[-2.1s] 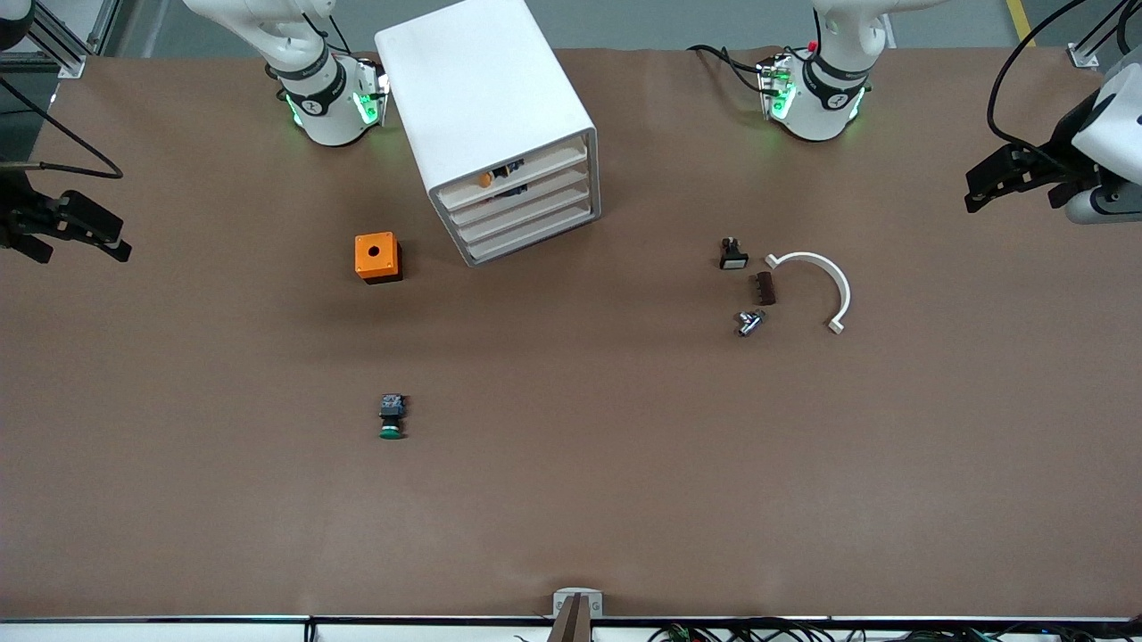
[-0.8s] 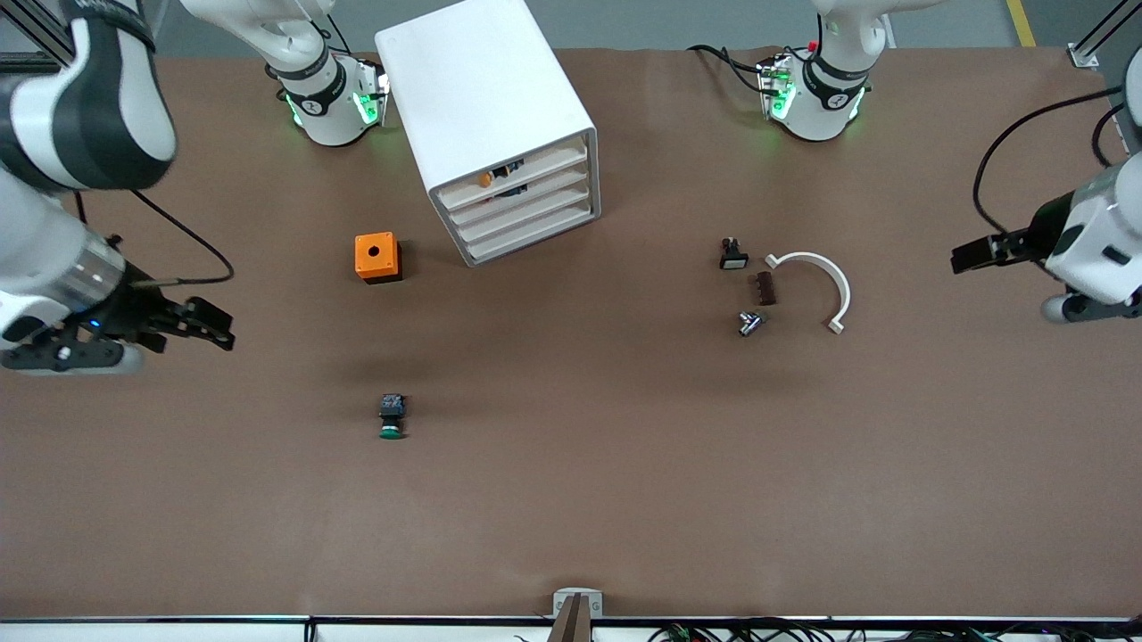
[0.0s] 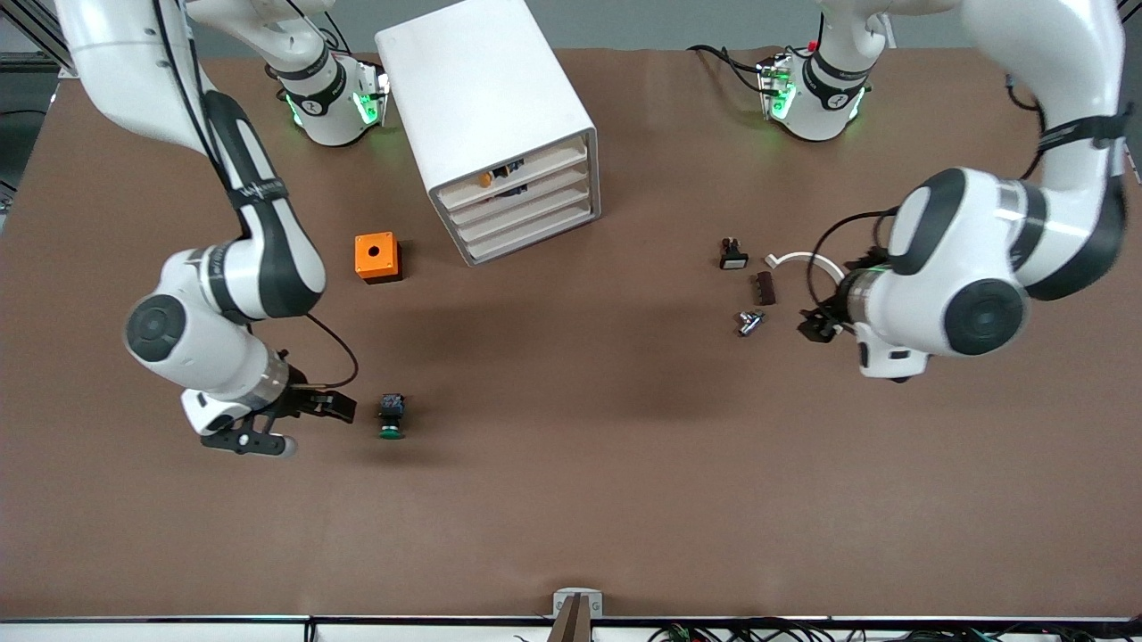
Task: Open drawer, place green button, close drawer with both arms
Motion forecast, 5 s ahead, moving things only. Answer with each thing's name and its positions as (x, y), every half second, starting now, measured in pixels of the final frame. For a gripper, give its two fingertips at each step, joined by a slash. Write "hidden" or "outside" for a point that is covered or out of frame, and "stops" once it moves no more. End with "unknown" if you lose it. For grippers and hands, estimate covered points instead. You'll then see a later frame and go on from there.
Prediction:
green push button: (391, 416) (391, 416) (391, 416) (391, 416) (386, 416) (387, 413) (390, 409) (401, 397) (429, 368) (467, 340) (504, 313)
white drawer: (500, 166) (500, 166) (500, 166) (500, 166) (500, 166) (500, 166) (500, 166) (508, 182) (530, 223) (537, 236) (539, 239)
robot's left gripper: (808, 313)/(848, 270) (703, 292)/(721, 245) (629, 252)/(634, 221) (586, 235)/(586, 214) (550, 224)/(545, 206) (541, 213)/(536, 195) (537, 207)/(533, 193) (542, 219)/(541, 216) (569, 267)/(568, 262) (578, 306)/(574, 274) (634, 359)/(632, 313)
robot's right gripper: (298, 412)/(348, 417) (349, 418)/(394, 425) (364, 412)/(408, 419) (375, 406)/(402, 411) (381, 402)/(401, 407) (384, 403)/(402, 411) (387, 391)/(406, 402) (401, 376)/(419, 389) (435, 348)/(451, 365) (471, 311)/(484, 331) (513, 295)/(522, 316)

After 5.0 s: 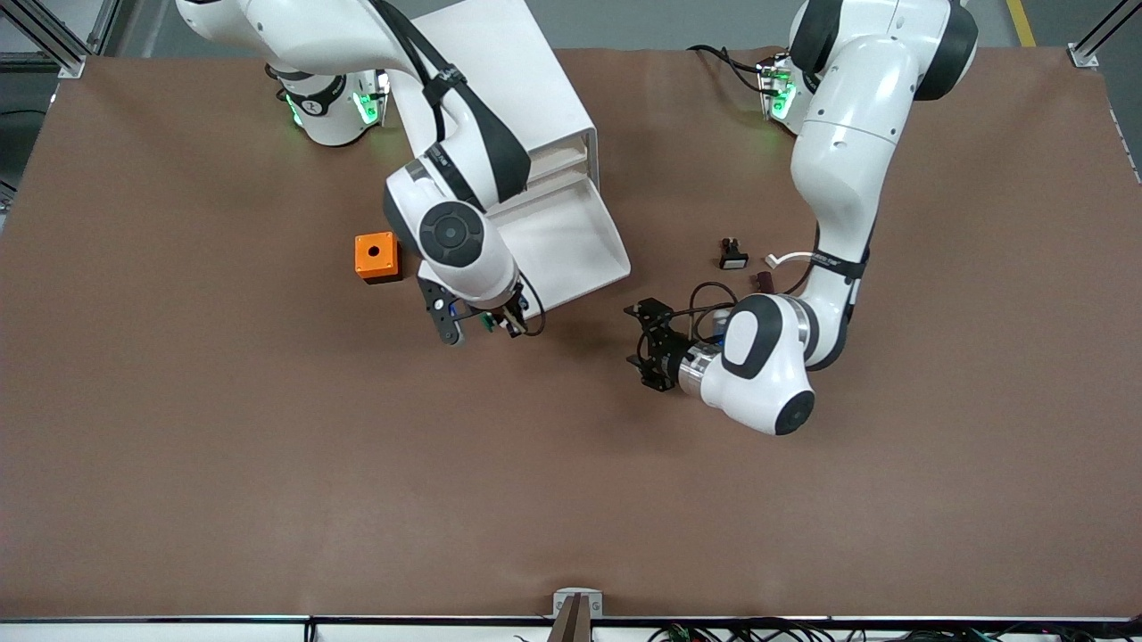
green push button: (500, 316) (543, 285) (553, 280) (554, 280) (555, 280) (553, 277) (543, 260) (530, 229) (522, 210) stops
white drawer: (539, 239) (539, 239) (539, 239) (539, 239) (539, 239) (537, 236) (527, 219) (512, 189) (501, 169) stops
robot's left gripper: (629, 356)/(627, 311) (674, 382)/(680, 331) (678, 382)/(701, 334) (658, 369)/(696, 334) (608, 360)/(652, 337) (563, 326)/(606, 310) (540, 291)/(583, 277) (521, 265)/(565, 252) (506, 241)/(548, 227) (507, 249)/(548, 231) (621, 365)/(666, 339)
robot's right gripper: (508, 297)/(518, 317) (552, 267)/(561, 287) (555, 257)/(565, 286) (529, 278)/(548, 322) (406, 318)/(441, 359) (280, 332)/(325, 367) (168, 302)/(220, 334) (104, 292)/(167, 312) (51, 262)/(121, 274) (51, 239)/(121, 250) (54, 241)/(124, 251)

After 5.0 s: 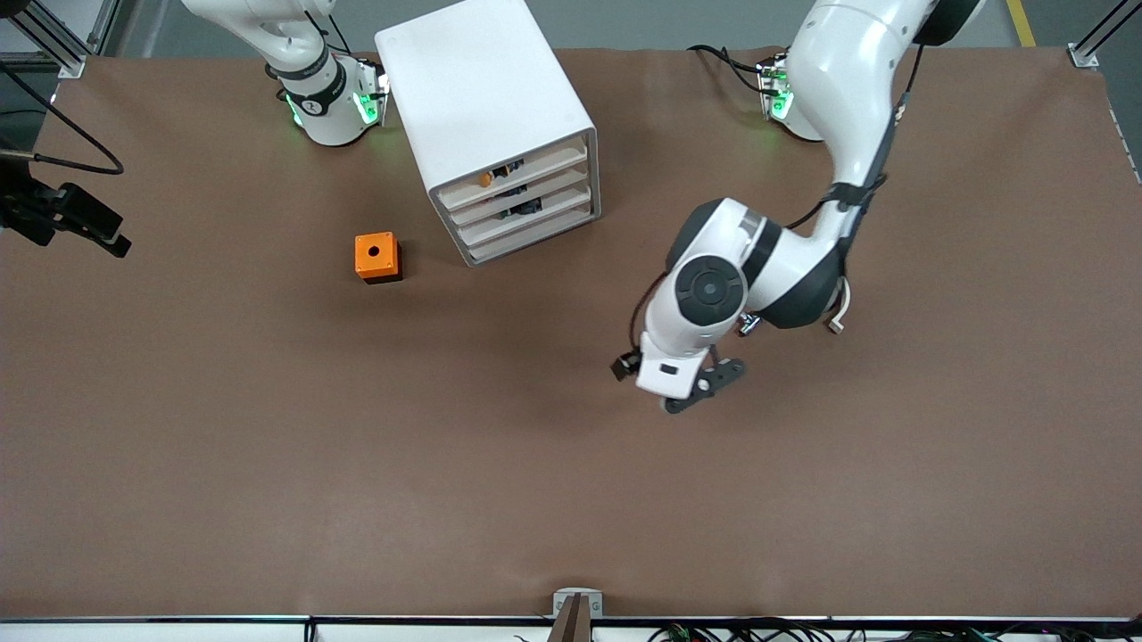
robot's left gripper: (630, 370)/(675, 344) (752, 418)/(805, 391) (853, 395)/(914, 370) (928, 348)/(995, 322) (971, 296)/(1048, 275) (960, 246)/(1038, 231) (954, 214)/(1028, 201) (952, 210)/(1027, 204) (963, 210)/(1040, 204) (960, 201)/(1037, 196) (973, 194)/(1050, 190)

